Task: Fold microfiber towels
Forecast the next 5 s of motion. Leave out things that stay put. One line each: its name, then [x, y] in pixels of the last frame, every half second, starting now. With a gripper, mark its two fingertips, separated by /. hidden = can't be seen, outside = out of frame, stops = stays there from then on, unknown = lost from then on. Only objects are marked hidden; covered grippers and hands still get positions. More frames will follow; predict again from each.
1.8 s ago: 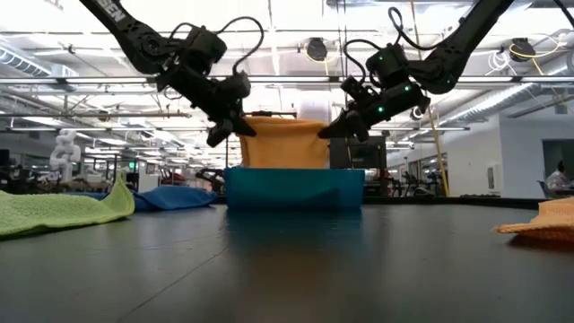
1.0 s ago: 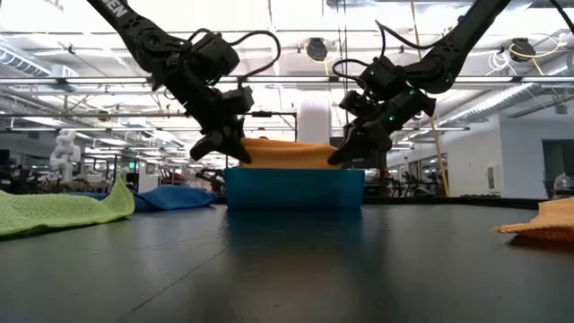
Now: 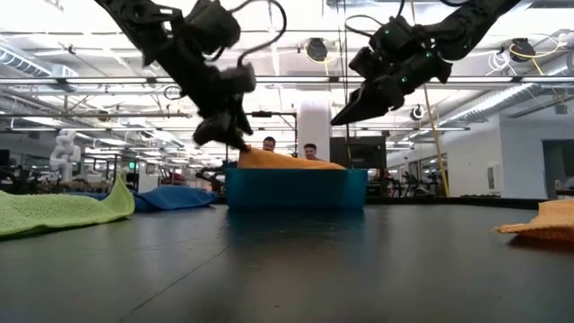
orange towel with white tag: [552, 222] [552, 222] [552, 222] [552, 222] [552, 222] [552, 222] [552, 222] [552, 222] [549, 223] [539, 223] [520, 222]
left gripper: [248, 151]/[252, 135] [269, 135]/[267, 131] [271, 71]/[269, 67] [273, 8]/[271, 4] [237, 76]/[237, 69] [265, 119]/[265, 112] [273, 109]/[274, 101] [281, 98]/[283, 89] [293, 81]/[294, 71] [303, 66]/[304, 56] [310, 57]/[311, 47]
right gripper: [331, 124]/[334, 120] [324, 115]/[326, 111] [368, 101]/[370, 97] [412, 88]/[413, 83] [448, 128]/[448, 122] [453, 176]/[452, 168] [493, 161]/[495, 153] [533, 146]/[538, 138] [551, 192]/[550, 183] [517, 221]/[511, 213] [413, 205]/[409, 198]

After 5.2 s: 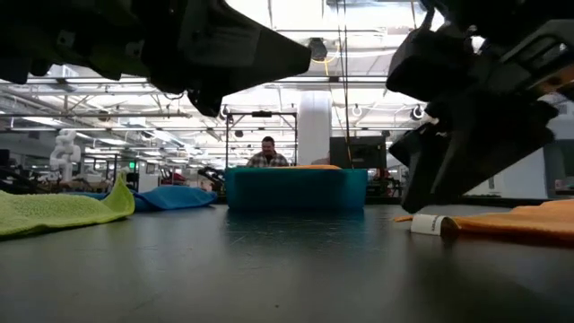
orange towel with white tag: [520, 222] [520, 222] [515, 222] [502, 223] [484, 221] [477, 221] stops
left gripper: [309, 66]/[310, 54] [307, 71]/[309, 59] [309, 73]/[311, 62] [316, 72]/[317, 61] [332, 113]/[335, 103] [325, 177]/[332, 163] [316, 229]/[328, 203] [318, 236]/[330, 211] [342, 239]/[351, 214] [348, 239]/[355, 218] [340, 236]/[346, 221]
right gripper: [410, 213]/[404, 206] [512, 195]/[508, 186] [570, 193]/[562, 184] [560, 216]/[540, 208] [489, 209]/[480, 202] [466, 182]/[460, 177] outside outside outside outside outside

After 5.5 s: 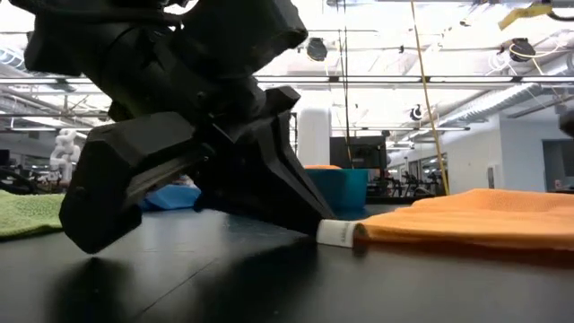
orange towel with white tag: [474, 220] [444, 128] [386, 109] [357, 111] [373, 93] [378, 89] [356, 102] [337, 116] [325, 130] [314, 145] [317, 159]
left gripper: [332, 233]/[336, 224] [285, 66]/[288, 58] outside outside outside outside outside outside outside [216, 52]/[220, 48] [213, 79]/[216, 74]
right gripper: outside outside outside outside outside outside outside outside outside [368, 41]/[367, 37] [391, 61]/[389, 55]

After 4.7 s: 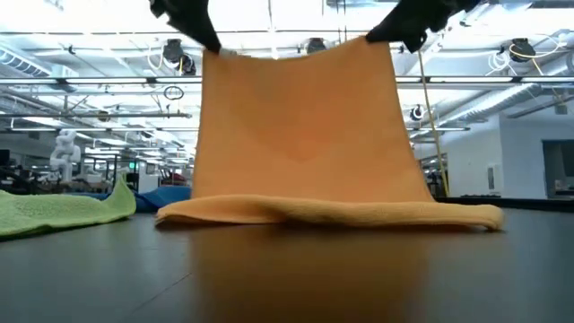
orange towel with white tag: [309, 151] [321, 164] [333, 178] [339, 189] [324, 194] [330, 203] stops
left gripper: [216, 52]/[220, 48] [211, 97]/[214, 92] [205, 142]/[209, 137] [203, 168]/[206, 162] [203, 136]/[208, 131] [171, 171]/[179, 164] [150, 177]/[166, 167] [158, 228]/[174, 216] [189, 230]/[197, 216] [190, 228]/[198, 214] [200, 206]/[209, 195]
right gripper: [368, 41]/[367, 37] [406, 74]/[404, 68] [445, 107]/[442, 98] [476, 134]/[468, 119] [478, 138]/[456, 104] [488, 144]/[466, 106] [486, 143]/[463, 105] stops

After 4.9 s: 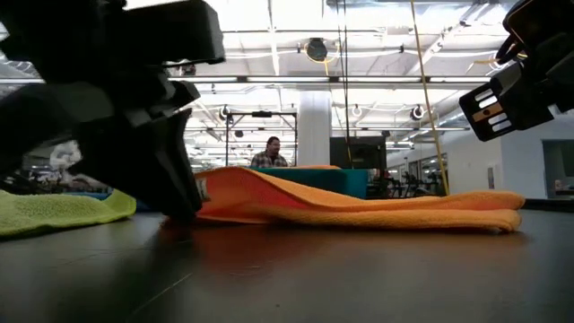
orange towel with white tag: [329, 204] [328, 204] [328, 204] [328, 204] [329, 204] [328, 204] [326, 204] [325, 204] [327, 205] [325, 205] [313, 202]
left gripper: [190, 220]/[200, 207] [240, 149]/[248, 144] [243, 85]/[253, 76] [211, 174]/[226, 149] [199, 222]/[213, 196] [194, 231]/[207, 206] [187, 227]/[202, 201] [184, 224]/[198, 200] [195, 229]/[202, 214] [194, 228]/[198, 218] [166, 203]/[173, 194]
right gripper: [484, 139]/[462, 101] [482, 137]/[461, 100] [481, 137]/[460, 100] [481, 137]/[460, 100] [481, 137]/[460, 100] [480, 137]/[460, 100] [480, 137]/[460, 100] [480, 137]/[459, 100] [480, 137]/[459, 100] [470, 142]/[453, 107] [470, 141]/[453, 107]

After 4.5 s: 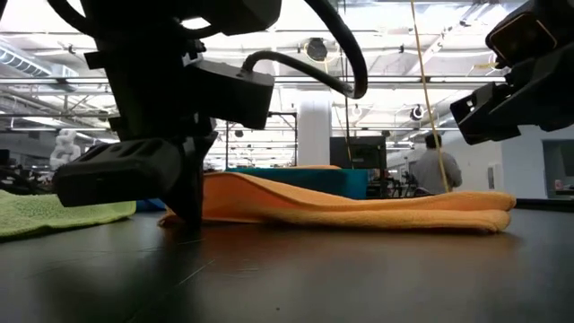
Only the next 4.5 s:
orange towel with white tag: [325, 205] [313, 202] [300, 200] [294, 205] [294, 205] [294, 205] [294, 205] [294, 205] [294, 194] [294, 180]
left gripper: [194, 228]/[198, 218] [166, 203]/[173, 194] [137, 178]/[148, 170] [124, 182]/[146, 162] [153, 154]/[169, 134] [168, 174]/[180, 152] [142, 173]/[156, 165] [150, 197]/[154, 176] [156, 153]/[161, 145] [136, 146]/[142, 139]
right gripper: [470, 142]/[453, 107] [470, 141]/[453, 107] [469, 141]/[453, 107] [488, 142]/[469, 102] [502, 178]/[469, 171] [491, 195]/[456, 191] [491, 196]/[455, 192] [489, 197]/[454, 193] [473, 187]/[457, 170] [485, 152]/[468, 140]

